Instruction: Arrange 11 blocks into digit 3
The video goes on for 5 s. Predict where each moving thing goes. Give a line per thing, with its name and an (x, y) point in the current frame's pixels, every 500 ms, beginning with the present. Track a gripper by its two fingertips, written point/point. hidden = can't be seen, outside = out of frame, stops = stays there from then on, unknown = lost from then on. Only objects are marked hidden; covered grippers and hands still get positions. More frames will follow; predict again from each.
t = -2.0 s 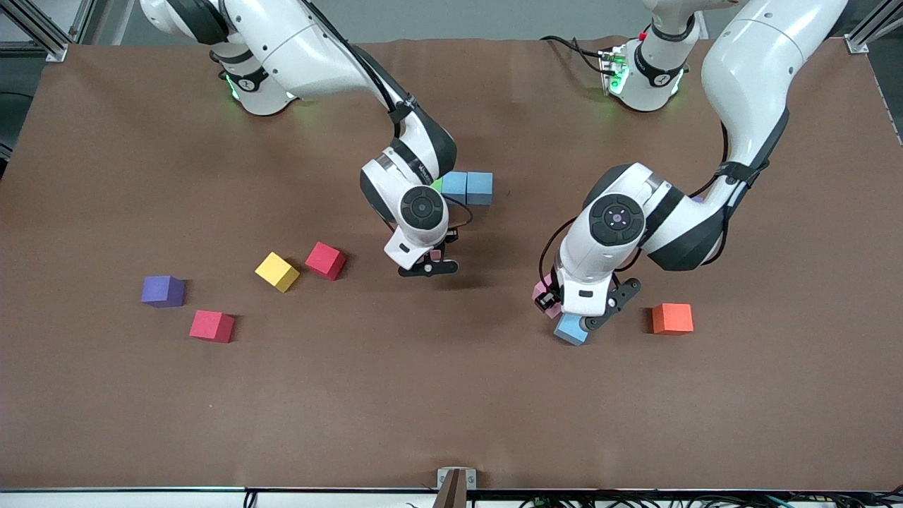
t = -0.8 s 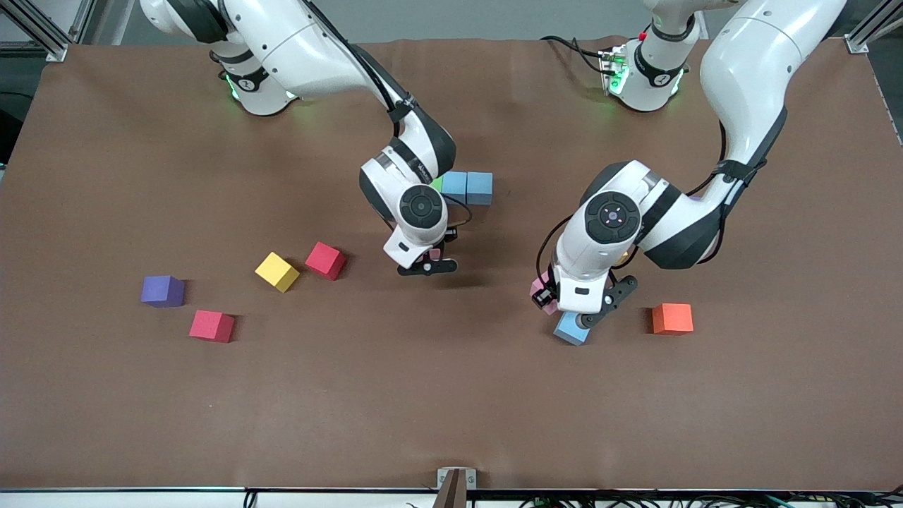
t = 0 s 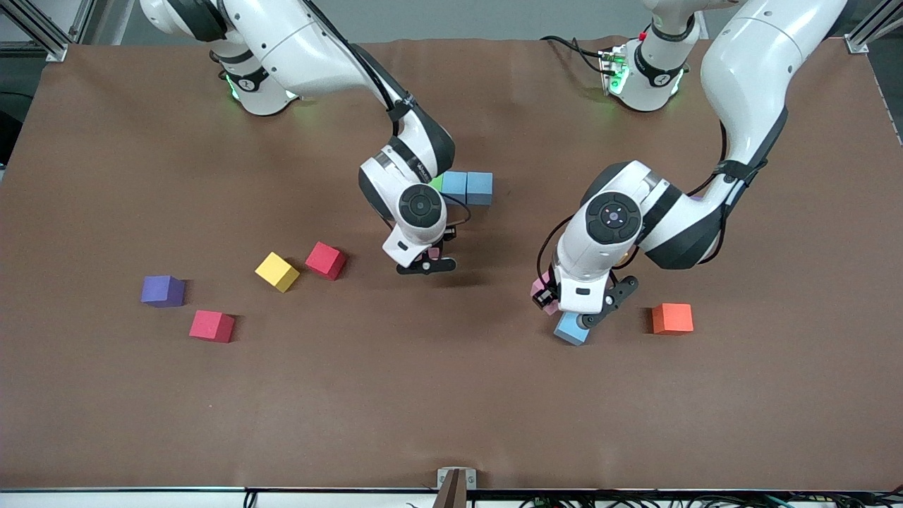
pink block: (547, 295) (547, 294) (547, 294) (547, 294) (547, 294) (547, 294) (547, 294) (547, 294) (546, 292) (532, 276) (500, 254)
robot's left gripper: (545, 301)/(563, 286) (544, 301)/(561, 285) (544, 300)/(562, 285) (544, 300)/(562, 285) (545, 300)/(562, 285) (545, 301)/(562, 285) (545, 301)/(563, 285) (545, 301)/(563, 285) (545, 301)/(563, 285) (534, 285)/(546, 266) (496, 265)/(498, 243)
robot's right gripper: (414, 240)/(434, 239) (414, 240)/(434, 239) (413, 239)/(433, 238) (414, 239)/(434, 237) (413, 238)/(434, 237) (405, 233)/(440, 232) (407, 237)/(445, 237) (342, 255)/(382, 263) (294, 275)/(330, 291) (301, 261)/(334, 275) (300, 253)/(333, 267)

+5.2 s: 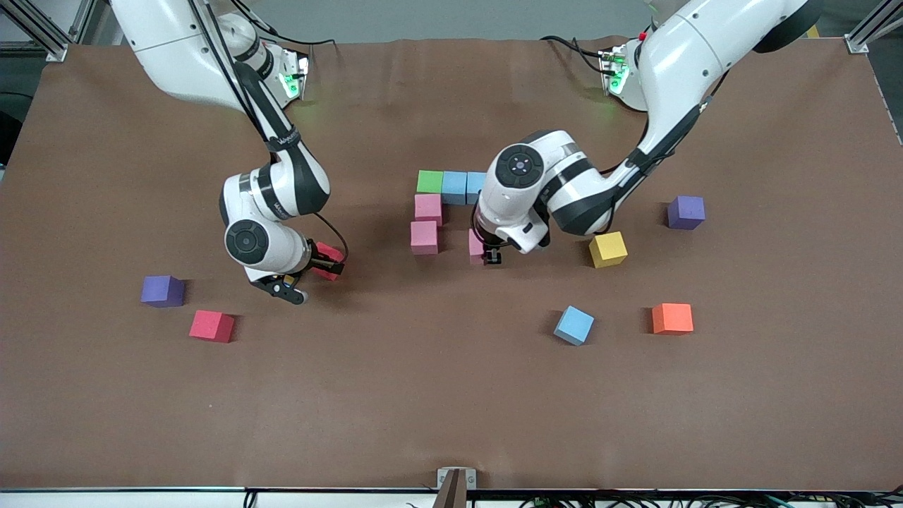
pink block: (483, 246) (465, 244) (460, 242) (456, 240) stops
red block: (326, 261) (326, 261) (325, 263) (325, 264) (330, 280) (353, 289) (375, 295) (384, 295) (399, 289) (410, 282) (416, 276)
robot's left gripper: (486, 258)/(484, 237) (467, 253)/(465, 233) (462, 254)/(461, 234) (457, 250)/(457, 231) (457, 249)/(456, 230) (455, 247)/(455, 228) (454, 245)/(454, 226) (454, 249)/(454, 219) (463, 255)/(464, 221) (521, 286)/(523, 249) (586, 327)/(597, 289)
robot's right gripper: (301, 251)/(334, 265) (304, 251)/(335, 264) (309, 252)/(333, 263) (313, 256)/(332, 264) (316, 274)/(336, 282) (337, 284)/(360, 288) (358, 293)/(381, 294) (368, 292)/(391, 291) (383, 286)/(405, 285) (394, 279)/(415, 277) (402, 273)/(423, 272)

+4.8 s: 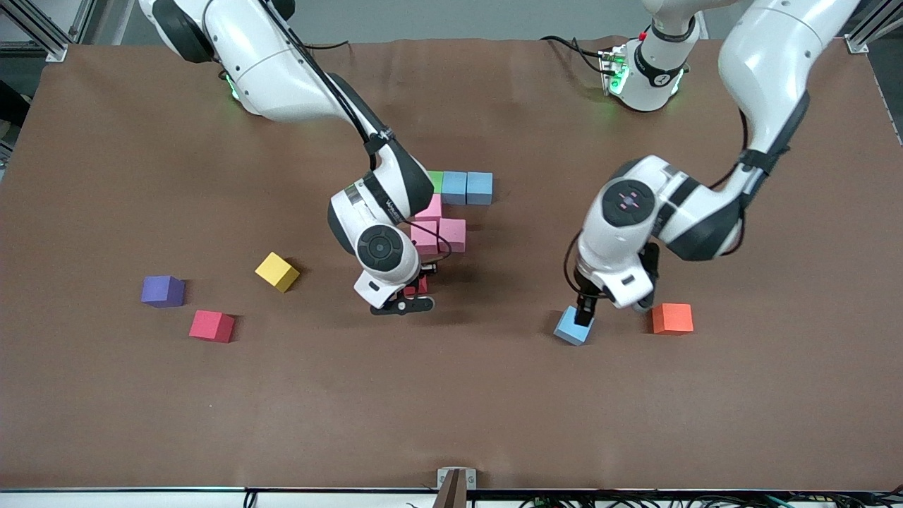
red block: (415, 278) (419, 272) (422, 267) (424, 264) stops
light blue block: (573, 326) (573, 326) (573, 326) (573, 326) (571, 325) (561, 319) (516, 286) (494, 258) (486, 248) (484, 243) (483, 242)
robot's left gripper: (580, 319)/(586, 280) (592, 340)/(605, 302) (574, 338)/(587, 303) (568, 341)/(581, 305) (573, 345)/(582, 317) (564, 334)/(569, 313) (521, 299)/(519, 277) (498, 267)/(496, 247) (492, 259)/(491, 239) stops
robot's right gripper: (399, 276)/(419, 274) (406, 270)/(426, 269) (409, 265)/(429, 264) (410, 262)/(431, 261) (411, 262)/(431, 261) (411, 262)/(431, 261) (410, 260)/(431, 259) (413, 258)/(433, 258) (410, 257)/(436, 258) (402, 264)/(439, 265) (339, 291)/(379, 302)

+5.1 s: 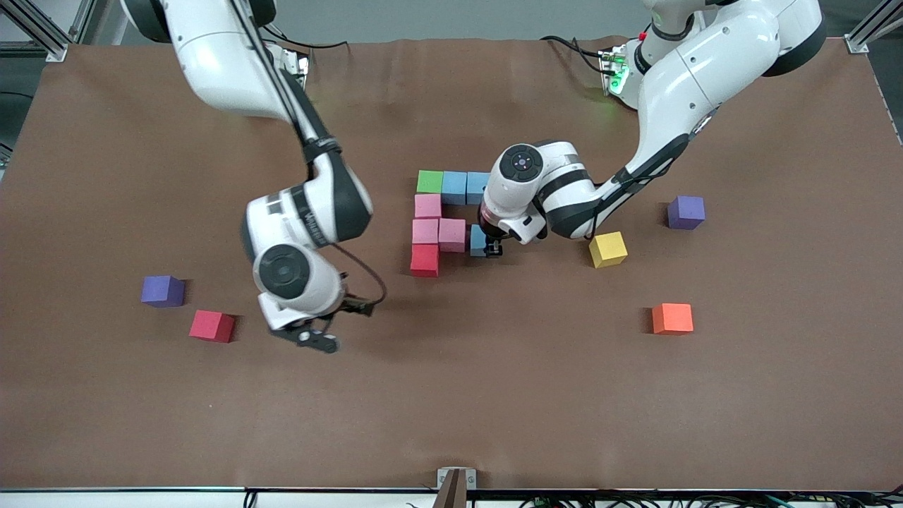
yellow block: hidden (277, 272) (277, 272) (277, 272) (277, 272) (278, 273) (280, 280) (296, 306) (348, 319) (377, 325) (395, 318)
robot's left gripper: (488, 251)/(486, 232) (484, 249)/(483, 230) (483, 248)/(482, 229) (482, 250)/(481, 223) (490, 267)/(486, 232) (509, 277)/(503, 237) (586, 317)/(593, 276) (667, 334)/(697, 302) (711, 320)/(761, 303) (740, 287)/(796, 275) (762, 227)/(820, 215)
robot's right gripper: (318, 296)/(358, 309) (258, 295)/(292, 315) (246, 270)/(276, 292) (247, 266)/(275, 289) (257, 262)/(285, 284) (261, 262)/(285, 280) (265, 274)/(283, 287) (280, 300)/(302, 309) (336, 316)/(361, 318) (360, 323)/(384, 322) (377, 317)/(401, 315)

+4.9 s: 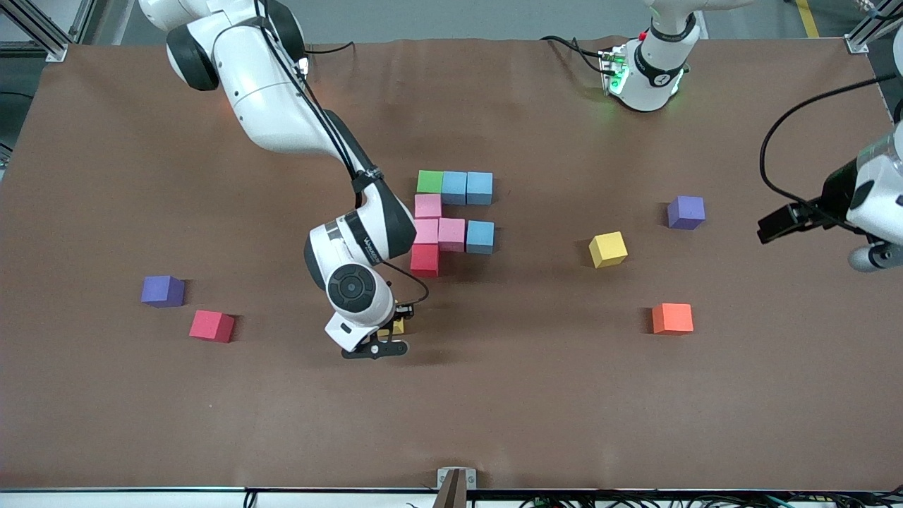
yellow block: (391, 320) (410, 310) (419, 301) (422, 292) (423, 288) stops
robot's left gripper: (763, 238)/(820, 224) (767, 193)/(826, 182) (762, 193)/(820, 182) stops
robot's right gripper: (373, 319)/(397, 317) (394, 308)/(418, 307) (404, 301)/(427, 300) (407, 292)/(430, 291) (410, 289)/(433, 289) (409, 284)/(432, 284) (408, 281)/(431, 282) (403, 281)/(437, 283) (387, 291)/(426, 294) (357, 308)/(398, 314) (240, 321)/(284, 340)

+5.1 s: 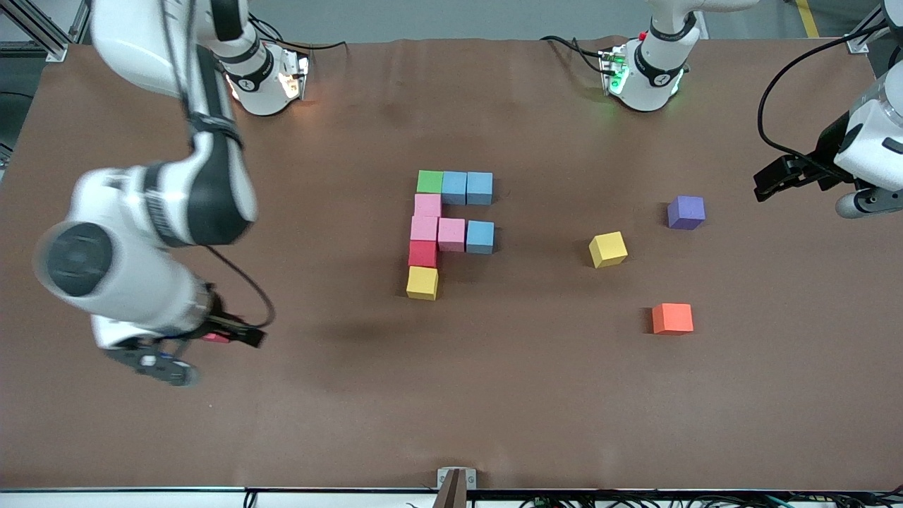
robot's left gripper: (759, 197)/(817, 187) (759, 197)/(817, 187) (759, 197)/(817, 187) (759, 197)/(817, 187) (750, 196)/(808, 187) (703, 214)/(756, 206) (669, 237)/(715, 230) (629, 250)/(667, 242) (603, 258)/(637, 249) (596, 257)/(628, 248) (594, 263)/(614, 255)
robot's right gripper: (207, 320)/(252, 339) (32, 281)/(79, 302) outside/(29, 263) outside/(36, 224) outside/(56, 216) stops

